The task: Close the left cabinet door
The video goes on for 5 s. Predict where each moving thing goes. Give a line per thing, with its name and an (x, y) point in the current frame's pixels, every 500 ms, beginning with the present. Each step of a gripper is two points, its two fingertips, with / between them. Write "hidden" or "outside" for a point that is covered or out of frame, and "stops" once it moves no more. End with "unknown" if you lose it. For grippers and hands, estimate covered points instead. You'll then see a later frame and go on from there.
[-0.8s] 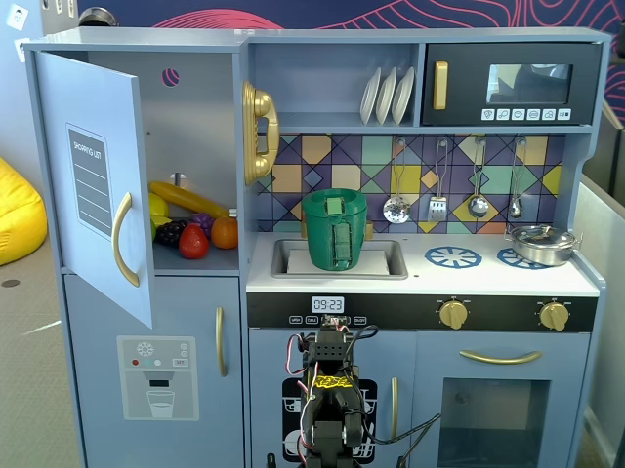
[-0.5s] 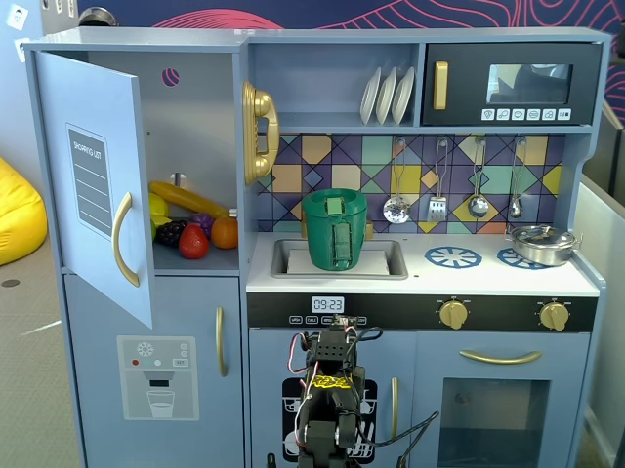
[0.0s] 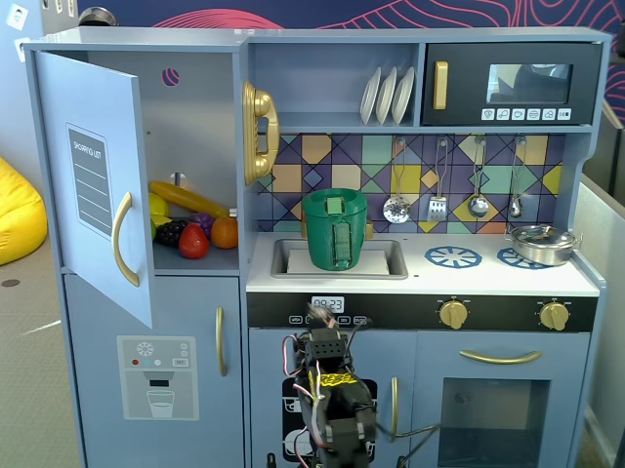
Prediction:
blue cabinet door with shopping list: (98, 180) (98, 180) (98, 180) (98, 180) (98, 180) (100, 180) (113, 176) (135, 166) (142, 159) stops
gripper: (334, 415)/(334, 415) (236, 325)/(236, 325) (192, 279)/(192, 279) (159, 267)/(158, 268) (114, 271)/(114, 271) (105, 262)/(105, 263) (126, 249)/(126, 249) (168, 223)/(168, 224) (210, 218)/(209, 218) (203, 220)/(203, 221) (239, 241)/(239, 241)

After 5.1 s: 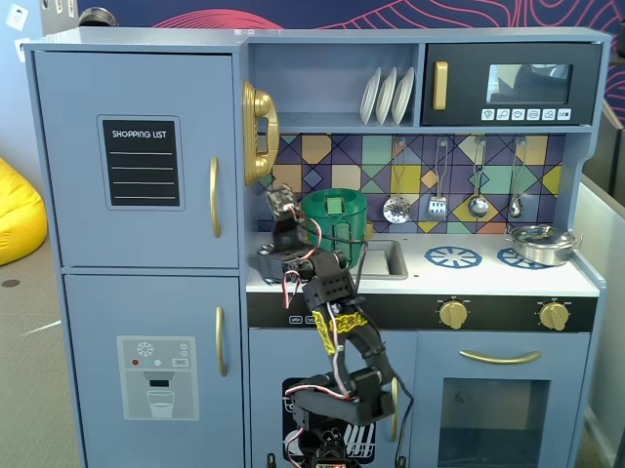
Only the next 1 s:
gripper: (262, 254)/(261, 254) (331, 344)/(330, 344) (347, 423)/(346, 423)

